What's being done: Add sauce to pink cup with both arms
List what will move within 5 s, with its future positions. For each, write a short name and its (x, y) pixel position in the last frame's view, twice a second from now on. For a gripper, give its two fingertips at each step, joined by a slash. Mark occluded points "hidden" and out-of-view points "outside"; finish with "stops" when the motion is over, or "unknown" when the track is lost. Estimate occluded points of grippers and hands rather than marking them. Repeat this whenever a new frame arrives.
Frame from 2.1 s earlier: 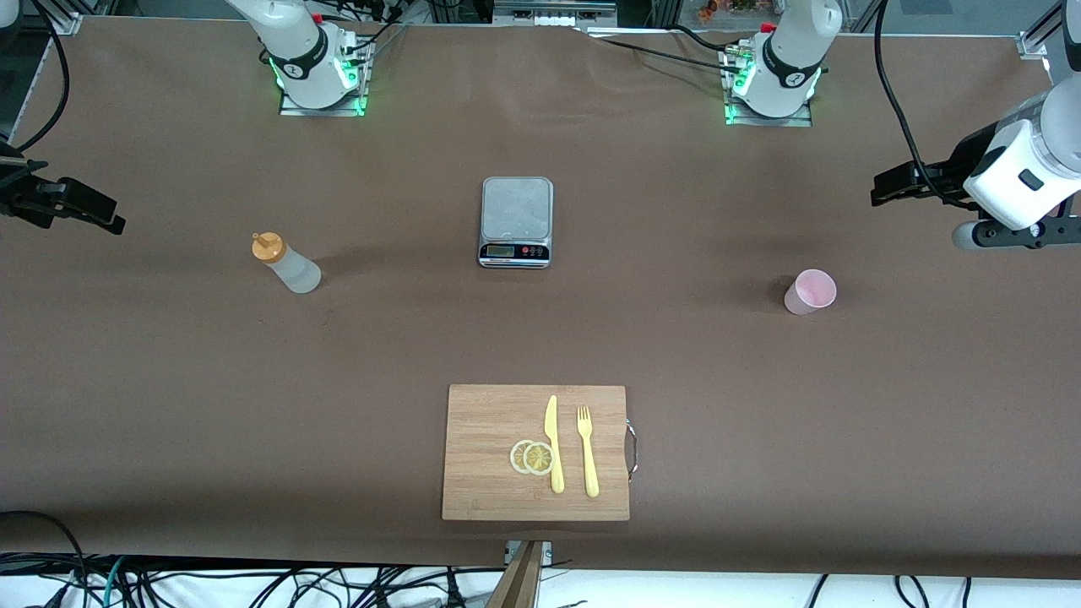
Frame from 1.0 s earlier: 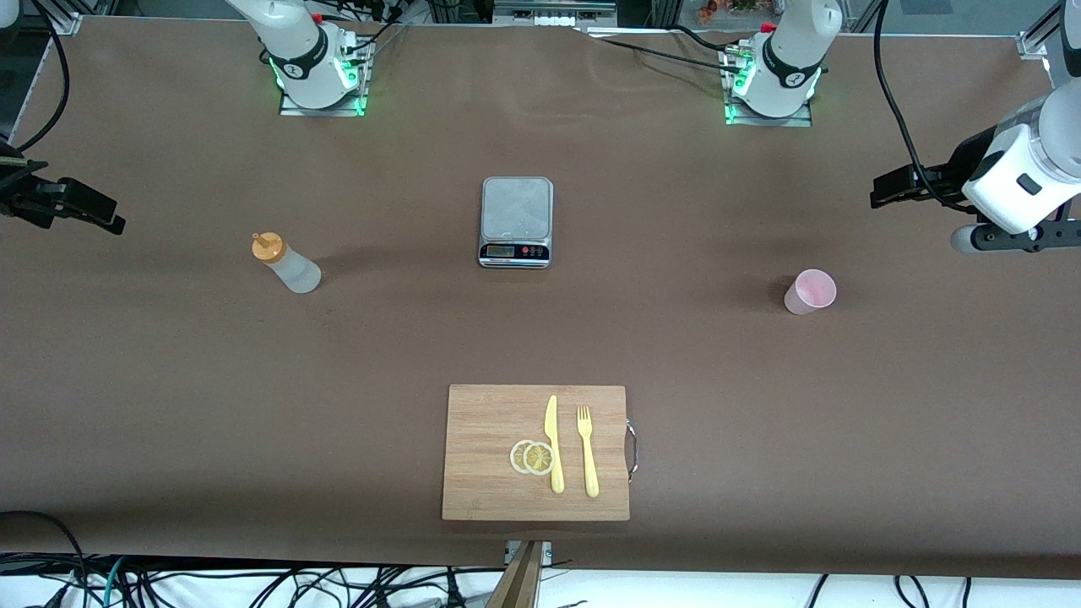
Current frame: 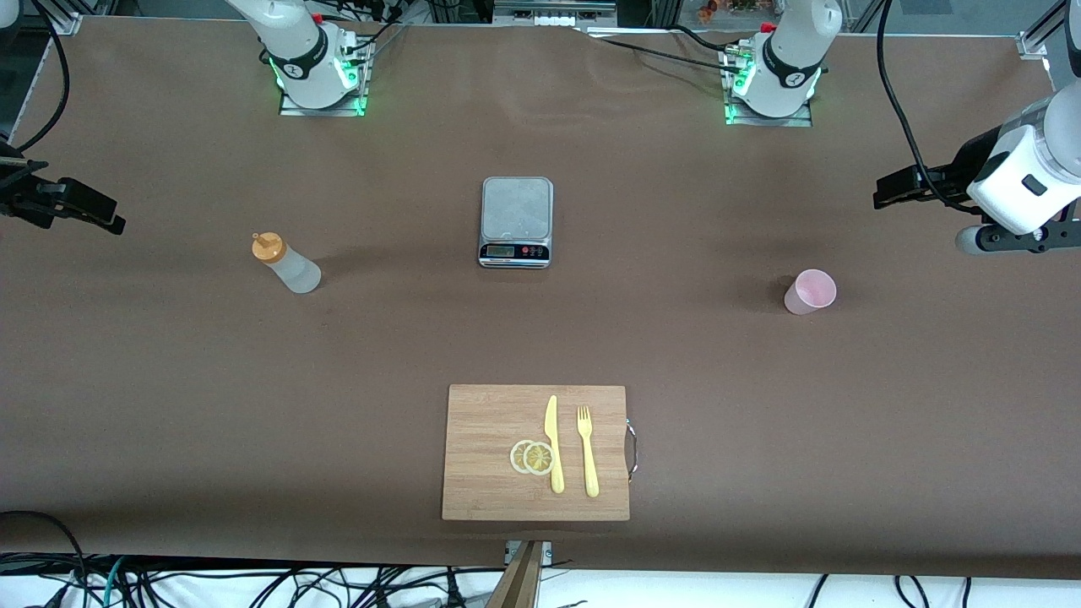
pink cup: (811, 292) (811, 292) (811, 292) (811, 292) (811, 292) (811, 292) (811, 292) (811, 292) (809, 293) (799, 295) (789, 298)
robot's left gripper: (877, 201)/(942, 198) (874, 207)/(938, 204) (880, 218)/(942, 220) (866, 254)/(920, 257) (840, 274)/(890, 278) (825, 278)/(871, 284) (817, 280)/(861, 286) (812, 280)/(854, 286) (812, 283)/(848, 287) (818, 287)/(833, 288) (823, 296)/(825, 296)

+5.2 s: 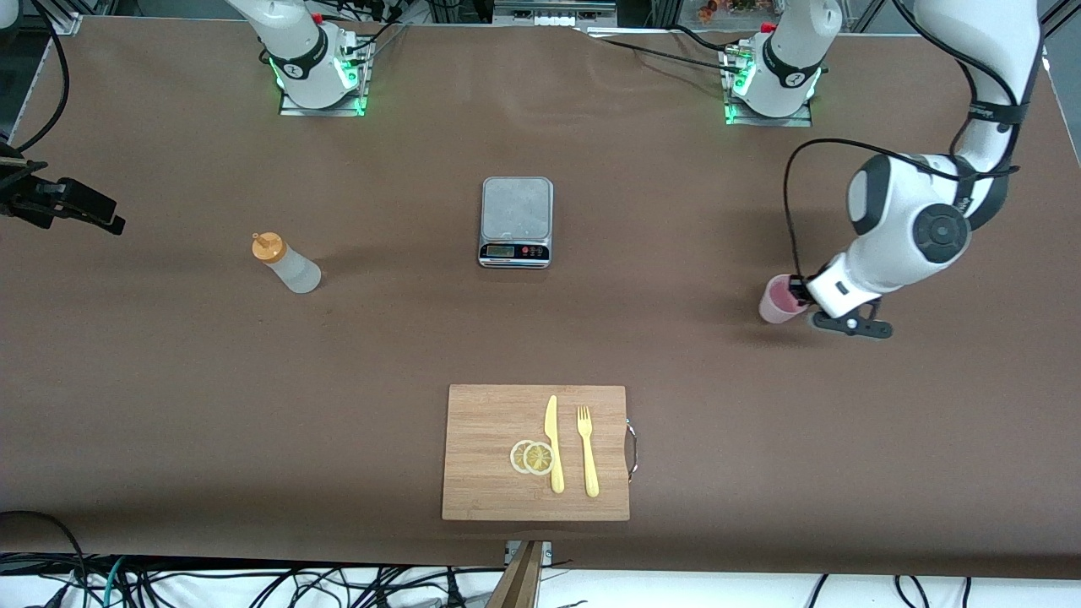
pink cup: (784, 299) (669, 253) (555, 206) hidden hidden hidden (520, 198) stops
robot's left gripper: (802, 301)/(804, 301) (671, 264)/(673, 265) (574, 203)/(575, 204) (536, 188)/(538, 188) (532, 194)/(534, 194) (528, 199)/(536, 201) (519, 196)/(563, 203) (639, 227)/(697, 222) (823, 234)/(882, 232) (906, 216)/(967, 217) (896, 201)/(961, 205)
robot's right gripper: (52, 222)/(117, 228) (51, 222)/(117, 228) (51, 222)/(117, 228) (52, 223)/(118, 229) (58, 230)/(123, 236) (103, 256)/(163, 251) (140, 275)/(176, 240) (185, 289)/(197, 242) (243, 293)/(243, 247) (278, 286)/(274, 243) (301, 291)/(297, 249)

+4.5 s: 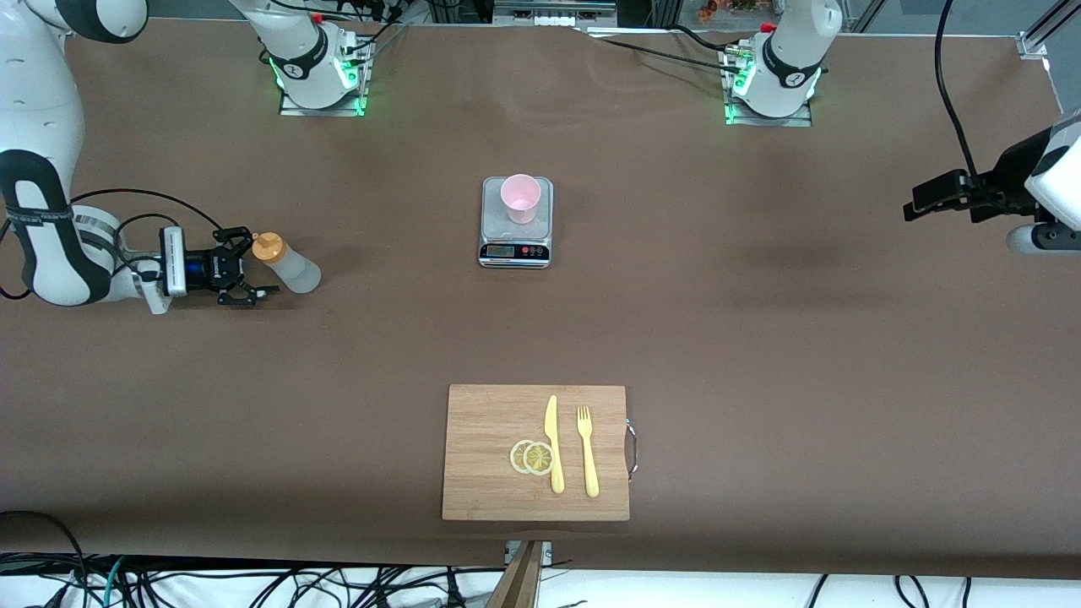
sauce bottle with orange cap: (289, 265) (290, 266) (298, 270) (300, 278) (306, 282) (346, 277) (401, 262) (427, 244) (435, 227) (444, 210) (448, 201)
robot's left gripper: (906, 215)/(968, 216) (896, 201)/(960, 205) (878, 187)/(942, 194) stops
robot's right gripper: (278, 286)/(275, 243) (302, 291)/(297, 249) (318, 293)/(312, 253) (324, 285)/(321, 264) (329, 290)/(323, 274) (358, 283)/(352, 268) (394, 268)/(390, 253) (421, 247)/(418, 231) (427, 227)/(425, 210) (435, 214)/(434, 198) (438, 210)/(438, 194)

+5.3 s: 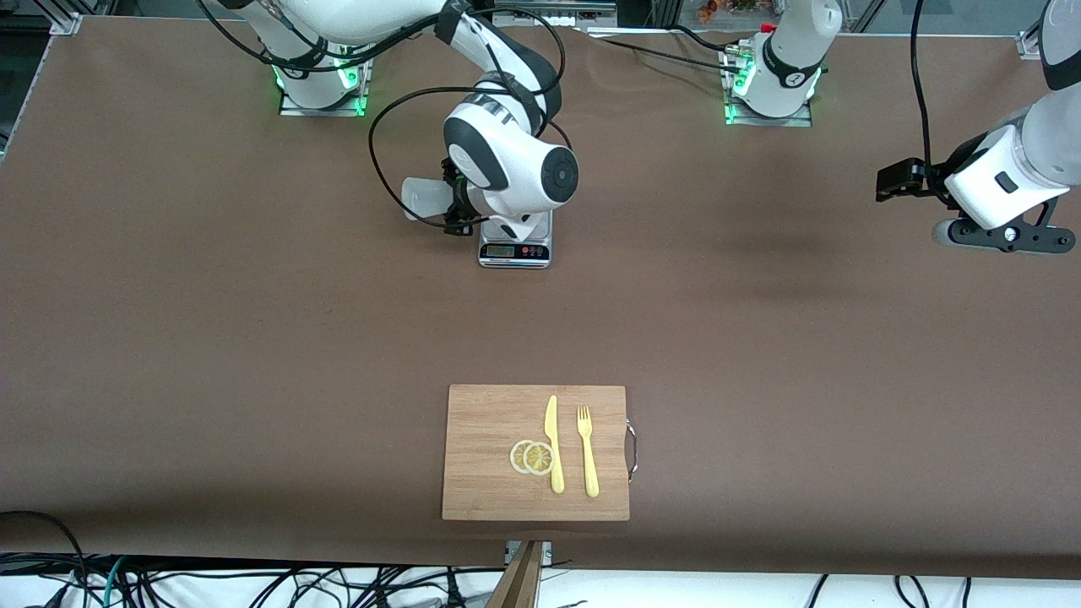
sauce bottle with orange cap: (449, 199) (450, 198) (433, 212) (394, 246) (353, 280) (327, 279) (301, 278) (283, 277) stops
robot's right gripper: (439, 209)/(438, 193) (439, 209)/(439, 193) (429, 218)/(427, 201) (399, 252)/(395, 236) (362, 288)/(358, 272) (334, 291)/(330, 275) (308, 276)/(304, 261) (311, 278)/(308, 263) (311, 287)/(304, 259) (277, 294)/(267, 251) (225, 299)/(217, 253)

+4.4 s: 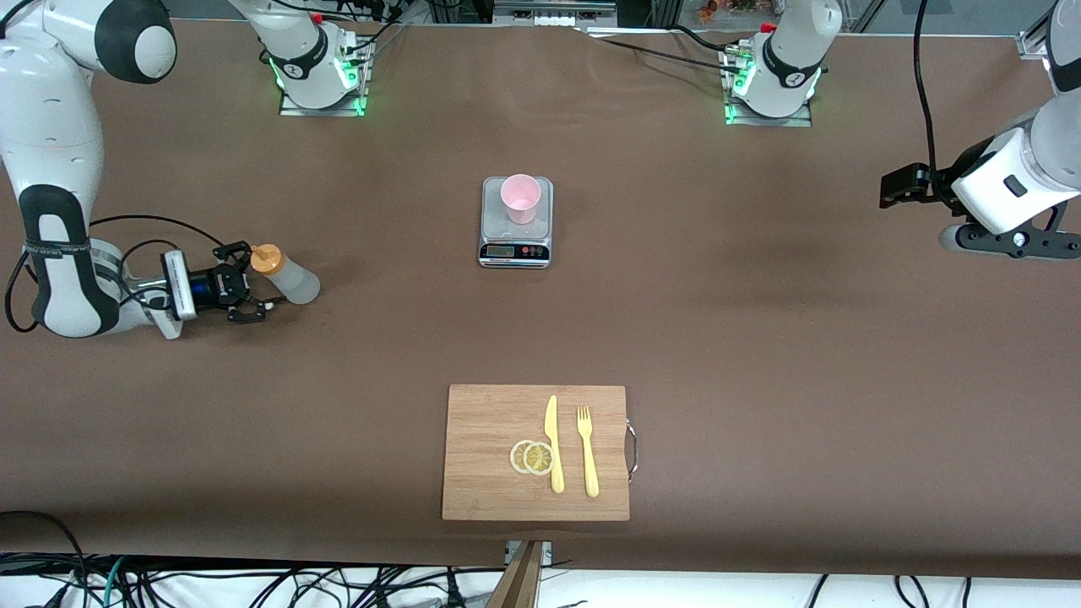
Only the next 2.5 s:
robot's right gripper: (288, 296)/(278, 253) (241, 297)/(231, 252) (200, 293)/(198, 243) (161, 264)/(192, 216) (133, 231)/(195, 208) (110, 211)/(178, 212)

